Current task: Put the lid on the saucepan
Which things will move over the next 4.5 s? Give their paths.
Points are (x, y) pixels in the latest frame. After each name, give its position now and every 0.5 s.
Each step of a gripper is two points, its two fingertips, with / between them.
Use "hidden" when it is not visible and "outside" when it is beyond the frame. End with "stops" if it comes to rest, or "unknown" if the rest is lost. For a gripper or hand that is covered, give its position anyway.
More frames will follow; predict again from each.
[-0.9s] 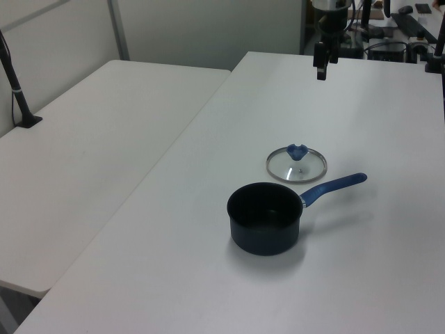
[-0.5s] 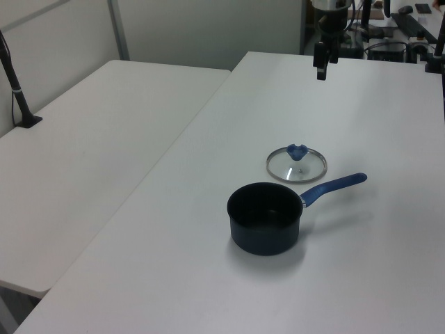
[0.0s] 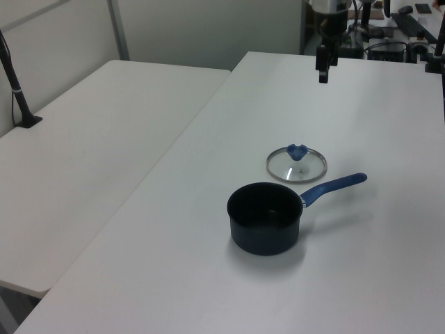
glass lid with blue knob: (297, 164) (297, 164) (297, 164) (297, 164) (293, 160) (275, 150) (267, 165) (269, 189) (272, 202) (271, 203)
gripper: (333, 67)/(324, 83) (322, 103)/(320, 120) (304, 133)/(303, 151) (299, 147)/(299, 162) (295, 148)/(296, 159) (278, 133)/(277, 145) (270, 147)/(269, 160) (273, 170)/(272, 186) (273, 183)/(273, 199) (267, 157)/(263, 180)

